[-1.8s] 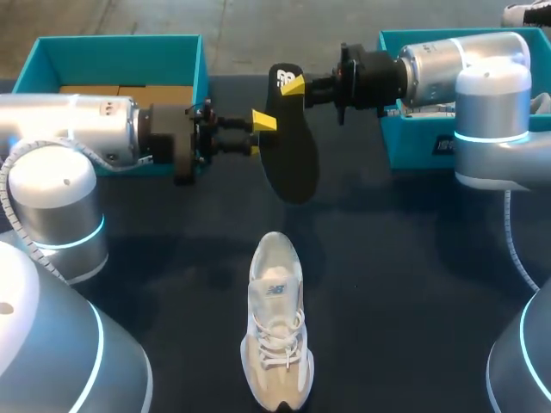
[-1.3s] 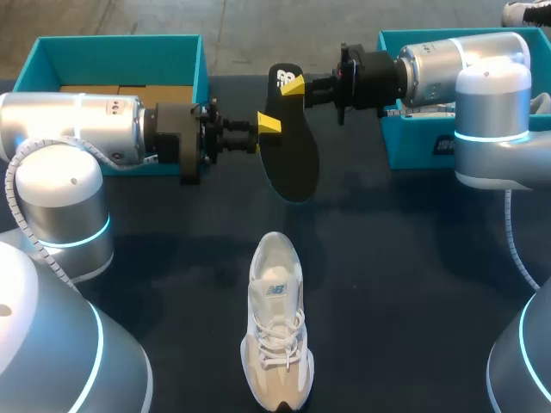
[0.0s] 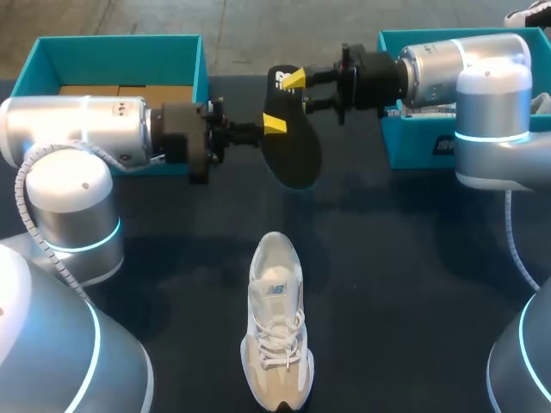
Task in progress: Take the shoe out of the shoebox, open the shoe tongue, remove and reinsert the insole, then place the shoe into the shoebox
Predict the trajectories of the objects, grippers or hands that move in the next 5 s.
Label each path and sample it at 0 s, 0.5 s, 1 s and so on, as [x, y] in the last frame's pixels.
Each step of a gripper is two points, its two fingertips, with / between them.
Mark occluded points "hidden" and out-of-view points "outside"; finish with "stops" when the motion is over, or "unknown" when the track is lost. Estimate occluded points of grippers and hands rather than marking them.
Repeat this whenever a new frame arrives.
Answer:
black and blue insole: [290, 131] [253, 149] [221, 165] [203, 160] [194, 144] [195, 143] [198, 144] [209, 154] [216, 163] [227, 169] [240, 169]
robot's left gripper: [285, 129]/[285, 131] [250, 142]/[250, 145] [215, 162]/[215, 165] [202, 162]/[202, 166] [190, 141]/[189, 145] [189, 143]/[188, 145] [191, 140]/[189, 142] [202, 137]/[200, 137] [206, 145]/[205, 143] [219, 148]/[219, 146] [231, 148]/[231, 145]
robot's right gripper: [282, 87]/[283, 100] [301, 95]/[299, 136] [306, 103]/[304, 144] stops

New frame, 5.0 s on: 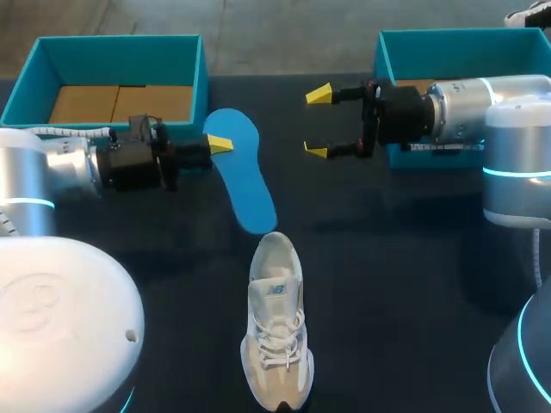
robot's right gripper: [306, 102]/[305, 144] [305, 103]/[308, 144] [286, 83]/[309, 124] [257, 70]/[298, 106] [224, 71]/[278, 98] [204, 94]/[263, 107] [180, 109]/[240, 117] [170, 97]/[230, 111] [207, 105]/[262, 131] [234, 112]/[279, 146] [248, 118]/[283, 156]

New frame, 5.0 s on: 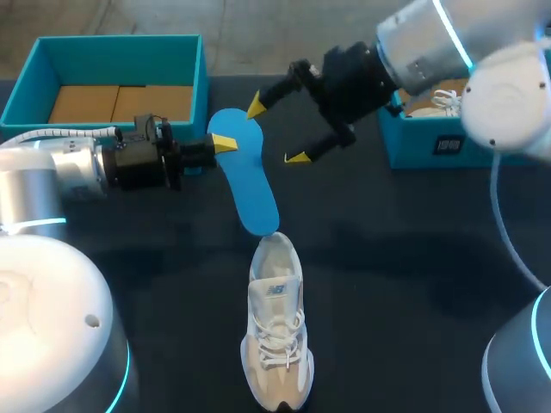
black and blue insole: [244, 169] [244, 169] [242, 163] [235, 147] [221, 121] [209, 102] [203, 100] [205, 102] [211, 114] [217, 121] [224, 119]
robot's left gripper: [235, 147]/[235, 145] [235, 147]/[235, 145] [235, 147]/[235, 145] [223, 116]/[222, 114] [207, 108]/[207, 107] [206, 104]/[206, 105] [201, 108]/[201, 110] [205, 107]/[206, 110] [208, 110]/[209, 114] [212, 119]/[212, 122] [217, 121]/[216, 122]
robot's right gripper: [249, 118]/[283, 156] [270, 111]/[290, 152] [277, 109]/[293, 150] [279, 114]/[293, 154] [279, 113]/[294, 154] [279, 114]/[294, 154] [279, 113]/[293, 154] [279, 113]/[293, 154] [279, 114]/[293, 154] [281, 114]/[293, 153] [283, 119]/[294, 157]

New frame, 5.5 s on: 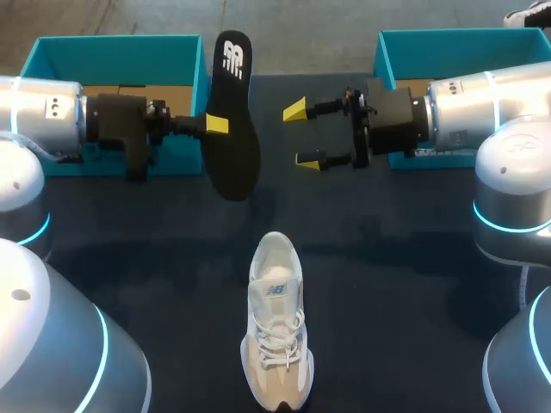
black and blue insole: [232, 121] [238, 125] [243, 127] [246, 129] [250, 132] [253, 131] stops
robot's left gripper: [226, 128]/[226, 128] [233, 130]/[232, 131] [237, 129]/[237, 130] [240, 131]/[240, 133] [245, 134]/[244, 135] [249, 132]/[248, 134] stops
robot's right gripper: [284, 119]/[295, 157] [283, 121]/[295, 158] [281, 124]/[291, 159] [275, 131]/[286, 161] [269, 139]/[276, 156] [267, 145]/[272, 158] [266, 147]/[270, 159] [263, 149]/[266, 158] [262, 149]/[265, 157] [261, 150]/[264, 156] [260, 150]/[262, 154]

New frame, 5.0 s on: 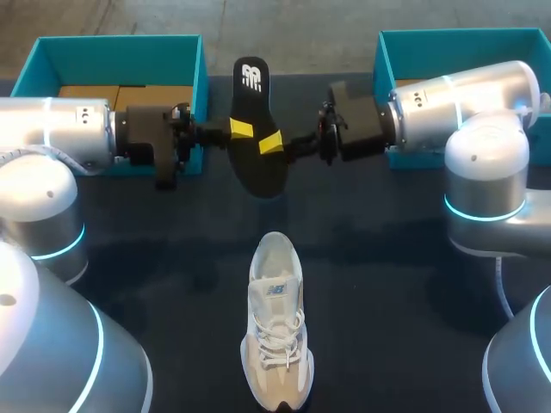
black and blue insole: [257, 132] [258, 132] [260, 133] [265, 138] [268, 137] [277, 149] [281, 154] [282, 152] [288, 161] [285, 167] [280, 174]
robot's left gripper: [251, 133]/[251, 134] [251, 133]/[251, 135] [234, 128]/[229, 149] [208, 138]/[199, 167] [202, 131]/[189, 166] [190, 153]/[164, 187] [192, 153]/[163, 187] [193, 161]/[162, 195] [203, 180]/[167, 216] [212, 191]/[175, 224] [205, 201]/[173, 237]
robot's right gripper: [260, 150]/[262, 154] [259, 150]/[260, 152] [264, 151]/[264, 152] [269, 155]/[269, 156] [272, 157]/[272, 158] [286, 177]/[286, 177] [285, 176]/[286, 177] [286, 175]/[287, 175] [292, 190]/[292, 190] [288, 198]/[288, 198] [283, 205]/[283, 204]

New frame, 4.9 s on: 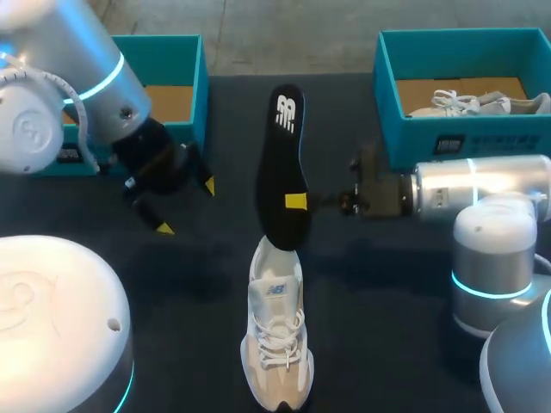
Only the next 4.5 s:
black and blue insole: [283, 171] [271, 182] [269, 188] [270, 192] [272, 197] [272, 201] stops
robot's left gripper: [207, 195]/[172, 230] [205, 218]/[176, 255] [208, 232]/[183, 268] [215, 233]/[190, 267] [221, 242]/[202, 280] [220, 248]/[203, 287] [222, 252]/[205, 291] stops
robot's right gripper: [286, 202]/[286, 202] [273, 214]/[274, 213] [270, 219]/[271, 218] [272, 223]/[272, 222] [274, 228]/[274, 228] [274, 231]/[274, 230] [272, 236]/[272, 235] [273, 233]/[273, 232] [273, 231]/[274, 230] [273, 235]/[273, 235]

